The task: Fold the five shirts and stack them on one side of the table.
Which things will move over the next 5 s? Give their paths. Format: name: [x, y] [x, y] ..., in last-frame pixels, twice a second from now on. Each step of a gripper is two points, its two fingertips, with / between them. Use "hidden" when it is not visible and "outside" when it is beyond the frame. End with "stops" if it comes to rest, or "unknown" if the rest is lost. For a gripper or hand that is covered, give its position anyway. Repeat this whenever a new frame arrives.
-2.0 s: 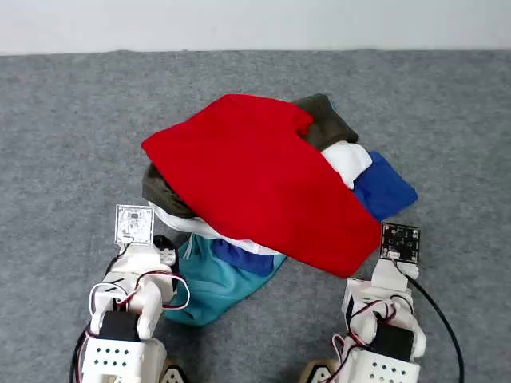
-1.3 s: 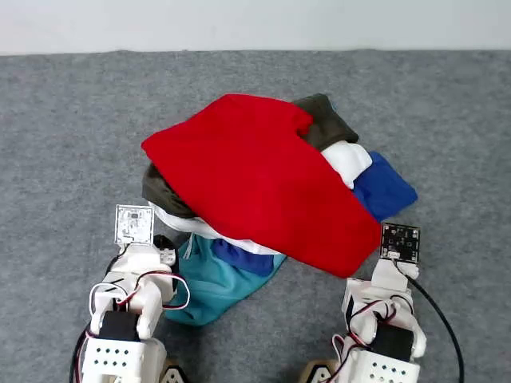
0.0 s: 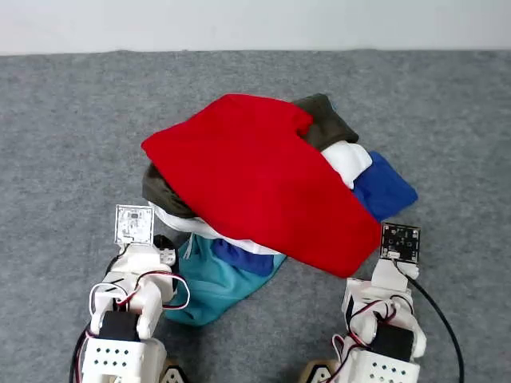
red shirt: [260, 180] [260, 180] [260, 180] [260, 180] [260, 180] [260, 180] [260, 182] [246, 180] [110, 198] [64, 214] [75, 223]
left gripper: [162, 243]/[155, 241] [162, 243]/[155, 241] [172, 243]/[164, 241] [170, 241]/[161, 237] [176, 217]/[159, 204] [232, 221]/[194, 194] [247, 228]/[211, 199] [204, 199]/[198, 195] [65, 197]/[58, 195] [24, 215]/[0, 209] [158, 191]/[108, 174]

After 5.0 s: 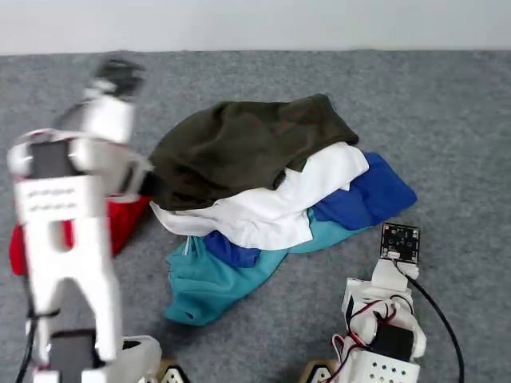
red shirt: [75, 223] [75, 223] [75, 223] [72, 225] [57, 251] [57, 255] [64, 258] [69, 259] [64, 264] [57, 273] [57, 274]
dark olive shirt: [244, 149] [244, 149] [231, 133] [201, 122] [56, 134] [38, 152] [37, 156] [35, 159] stops
white shirt: [263, 197] [263, 197] [233, 177] [192, 157] [52, 162] [30, 182] [33, 195] [34, 208] [31, 213] stops
royal blue shirt: [318, 207] [318, 207] [277, 204] [226, 199] [112, 194] [84, 195] [87, 201] [89, 206] [79, 211] [64, 218] [62, 220]
teal printed shirt: [259, 235] [259, 235] [230, 227] [194, 219] [173, 212] [173, 212] [173, 212] [173, 212] [161, 214] [141, 216] [140, 217]
left gripper: [158, 191]/[108, 174] [237, 224]/[200, 195] [192, 182]/[171, 167] [136, 142]/[128, 139] outside outside outside [77, 186]/[43, 185] [101, 206]/[78, 201] [59, 216]/[43, 212] [96, 237]/[69, 227]

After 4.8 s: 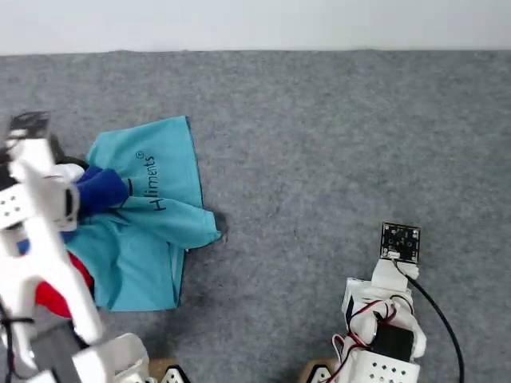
red shirt: [57, 274] [57, 274] [57, 274] [57, 274] [57, 274] [61, 274] [65, 274] stops
royal blue shirt: [62, 219] [61, 220] [59, 220] [59, 220] [59, 220] [63, 221] [67, 221] [71, 222] [73, 222] stops
teal printed shirt: [140, 217] [140, 217] [140, 216] [141, 214] [141, 211] [161, 197] [180, 183] [197, 174] [205, 186] [213, 199] [208, 208]
left gripper: [70, 219]/[44, 212] [134, 264]/[106, 249] [183, 296]/[156, 276] [177, 274]/[160, 262] [171, 252]/[163, 248] [210, 209]/[202, 205] [248, 166]/[241, 161] [271, 139]/[264, 133] [229, 174]/[222, 169] [187, 210]/[179, 205] [139, 233]/[131, 229]
right gripper: [363, 289]/[371, 290] [363, 289]/[371, 290] [363, 289]/[371, 290] [363, 289]/[371, 290] [363, 289]/[371, 290] [363, 289]/[371, 290] [363, 289]/[371, 290] [362, 286]/[370, 287] [356, 271]/[364, 271] [350, 256]/[359, 254] [337, 244]/[348, 238]

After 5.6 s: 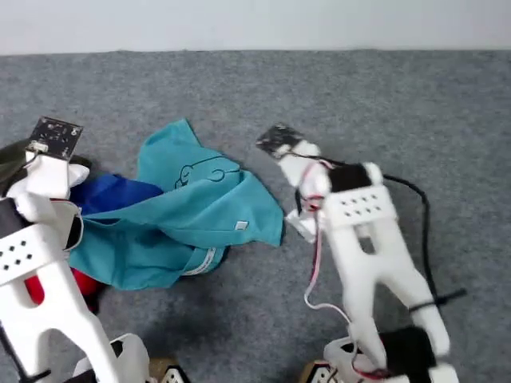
teal printed shirt: [179, 215] [178, 215] [177, 215] [177, 215] [189, 188] [212, 152] [236, 124] [236, 165] [250, 202] [258, 204] [257, 199]
left gripper: [70, 238]/[62, 235] [73, 240]/[65, 237] [76, 243]/[68, 240] [75, 241]/[67, 238] [95, 179]/[87, 175] [83, 75]/[70, 71] [53, 2]/[32, 0] [30, 24]/[11, 21] [110, 56]/[98, 52] [180, 53]/[172, 51] [184, 56]/[176, 54]
right gripper: [307, 235]/[327, 219] [285, 239]/[303, 222] [262, 244]/[278, 225] [269, 216]/[277, 209] [315, 153]/[322, 148] [401, 109]/[409, 106] [454, 73]/[465, 73] [482, 115]/[497, 106] [441, 157]/[451, 149] [394, 146]/[401, 141] [386, 137]/[393, 132]

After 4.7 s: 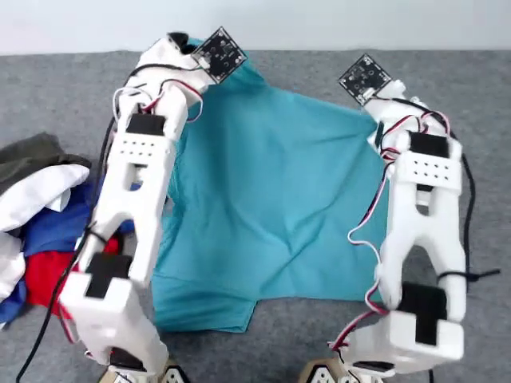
teal printed shirt: [257, 197] [257, 201] [257, 209] [258, 230] [259, 237] [259, 241] [259, 242] [259, 242] [258, 243] stops
left gripper: [186, 41]/[179, 40] [182, 66]/[175, 63] [178, 101]/[171, 97] [173, 183]/[167, 177] [162, 270]/[156, 261] [162, 294]/[157, 276] [174, 257]/[163, 242] [185, 220]/[170, 208] [182, 204]/[166, 195] [168, 202]/[156, 196] [154, 200]/[145, 196]
right gripper: [386, 128]/[394, 123] [385, 143]/[392, 138] [384, 166]/[391, 161] [382, 218]/[388, 212] [376, 255]/[382, 248] [378, 249]/[385, 243] [369, 236]/[381, 227] [360, 222]/[377, 211] [353, 229]/[373, 216] [348, 249]/[368, 235] [342, 270]/[364, 253]

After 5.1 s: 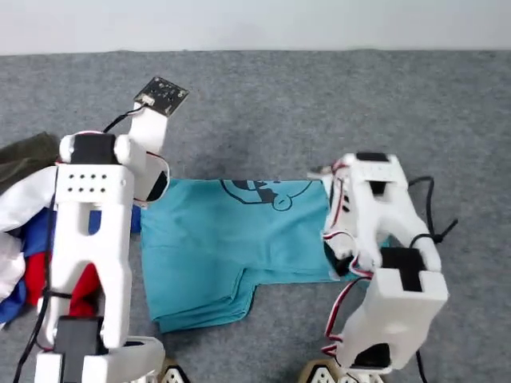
left gripper: [152, 199]/[143, 196] [151, 203]/[143, 199] [151, 203]/[143, 199] [151, 203]/[143, 200] [152, 204]/[144, 200] [152, 205]/[142, 200] [151, 208]/[137, 198] [166, 238]/[150, 225] [191, 286]/[174, 271] [194, 301]/[179, 287] [197, 314]/[183, 299]
right gripper: [341, 274]/[363, 257] [357, 271]/[378, 254] [362, 273]/[382, 255] [364, 267]/[375, 256] [381, 245]/[387, 239] [392, 232]/[401, 225] [382, 235]/[398, 224] [369, 242]/[390, 230] [375, 246]/[395, 235] [384, 249]/[404, 238] [392, 251]/[411, 241]

